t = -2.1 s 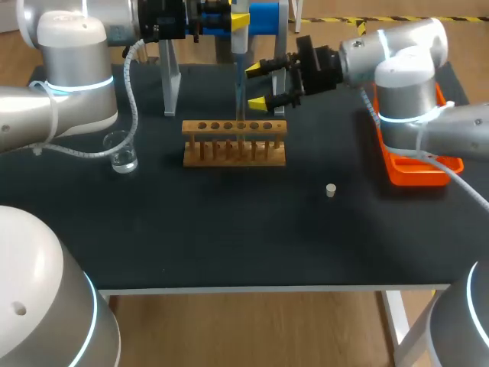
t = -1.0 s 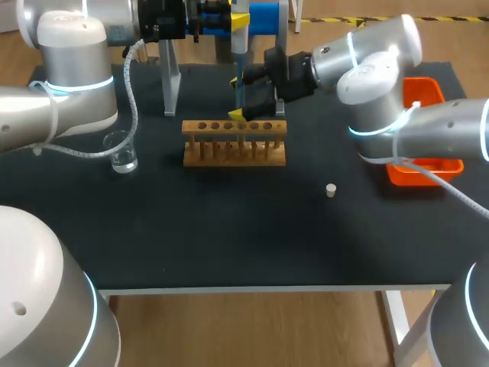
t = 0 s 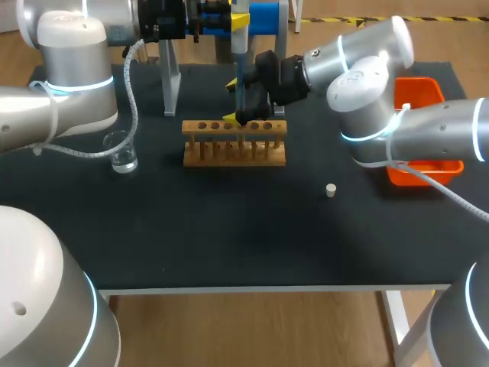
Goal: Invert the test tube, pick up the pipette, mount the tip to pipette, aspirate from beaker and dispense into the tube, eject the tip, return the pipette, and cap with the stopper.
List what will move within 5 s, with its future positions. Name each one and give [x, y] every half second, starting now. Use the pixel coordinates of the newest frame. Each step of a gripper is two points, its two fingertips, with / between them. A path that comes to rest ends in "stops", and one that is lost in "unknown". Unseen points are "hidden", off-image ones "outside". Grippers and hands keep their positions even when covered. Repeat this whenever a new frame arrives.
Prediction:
white and blue pipette: [240, 31] [240, 30] [241, 28] [244, 23] [247, 18] [250, 13] [253, 8] [256, 4] [231, 9] [192, 49] [200, 86]
clear pipette tip: [240, 99] [240, 99] [240, 97] [240, 93] [240, 88] [241, 82] [241, 77] [242, 71] [217, 79] [188, 116] [203, 148]
robot's left gripper: [248, 8]/[250, 15] [248, 8]/[250, 15] [249, 5]/[251, 12] [253, 0]/[254, 8] outside/[258, 2] outside outside outside outside [191, 29]/[194, 37] [204, 72]/[206, 81]

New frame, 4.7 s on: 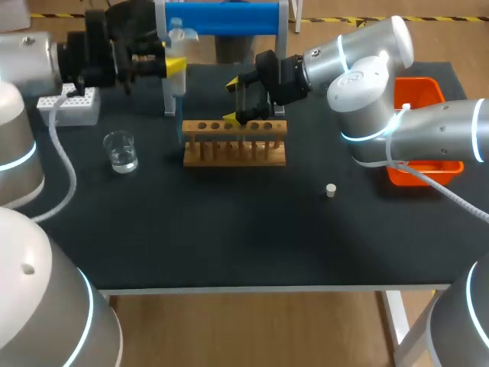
white and blue pipette: [177, 72] [215, 95] [247, 94] stops
clear pipette tip: [180, 136] [218, 157] [243, 158] stops
robot's left gripper: [184, 50]/[186, 59] [224, 76]/[226, 85] [256, 77]/[257, 86] stops
robot's right gripper: [222, 119]/[224, 92] [222, 119]/[224, 92] [222, 119]/[224, 92] [225, 118]/[227, 90] [250, 115]/[252, 88] [279, 114]/[276, 85] [287, 118]/[283, 88] [274, 122]/[268, 91] [257, 121]/[251, 90] [243, 120]/[238, 91] [233, 114]/[230, 93]

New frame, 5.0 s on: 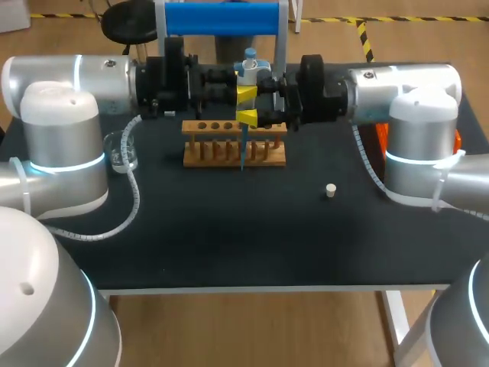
white and blue pipette: [247, 96] [247, 96] [247, 94] [268, 88] [297, 79] [336, 65] [379, 51] [420, 40] [448, 43] [459, 48] [465, 50]
clear pipette tip: [243, 159] [243, 159] [243, 159] [259, 152] [281, 142] [315, 127] [353, 114] [395, 102] [419, 110] [426, 116] [430, 117]
robot's left gripper: [256, 78]/[257, 87] [256, 78]/[257, 87] [256, 77]/[257, 88] [254, 67]/[259, 99] stops
robot's right gripper: [233, 114]/[230, 93] [228, 108]/[227, 94] [228, 105]/[228, 97] [241, 104]/[239, 96] [279, 93]/[276, 84] [320, 76]/[316, 67] [363, 62]/[359, 53] [403, 52]/[399, 44] [433, 56]/[429, 48] [443, 59]/[439, 51] [449, 59]/[444, 51]

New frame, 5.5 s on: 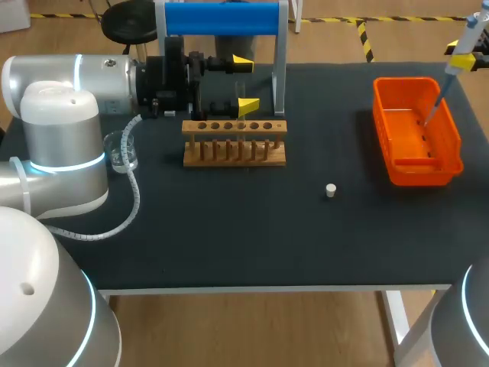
robot's left gripper: [254, 67]/[259, 99] [254, 67]/[259, 99] [279, 42]/[291, 71] [318, 22]/[333, 49] [349, 13]/[364, 39] [367, 5]/[384, 31] outside/[401, 25] outside/[413, 24] outside/[436, 18] outside/[434, 7] [431, 2]/[431, 2]

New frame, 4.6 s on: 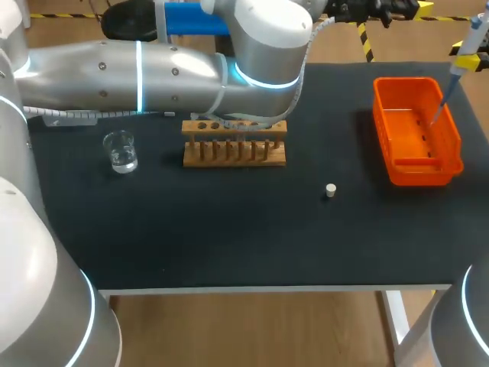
clear pipette tip: [436, 115] [436, 115] [436, 115] [436, 115] [436, 115] [436, 115] [436, 115] [437, 117] [437, 119] [430, 149] [421, 156]
robot's left gripper: outside/[433, 5] [431, 2]/[431, 2] outside outside [479, 7]/[479, 7] [482, 8]/[482, 8] [485, 9]/[485, 9] [484, 14]/[484, 14] [482, 17]/[482, 17] [480, 22]/[480, 22] outside

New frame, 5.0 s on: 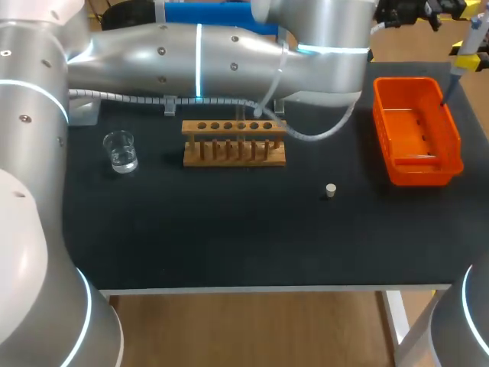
white and blue pipette: [469, 50] [469, 50] [469, 50] [469, 50] [469, 50] [469, 50] [468, 51] [460, 55] [453, 60] [423, 69] [377, 81]
robot's left gripper: outside outside/[477, 6] [428, 5]/[442, 35] [384, 34]/[396, 65] [338, 57]/[352, 89] [312, 58]/[326, 89] [303, 58]/[317, 87] stops
robot's right gripper: [453, 59]/[449, 52] [453, 59]/[449, 52] [453, 59]/[449, 52] [453, 59]/[449, 52] [453, 59]/[449, 52] [453, 59]/[449, 52] [453, 59]/[449, 52] [453, 59]/[449, 52] [446, 64]/[441, 56] [406, 87]/[401, 79] [355, 98]/[351, 89]

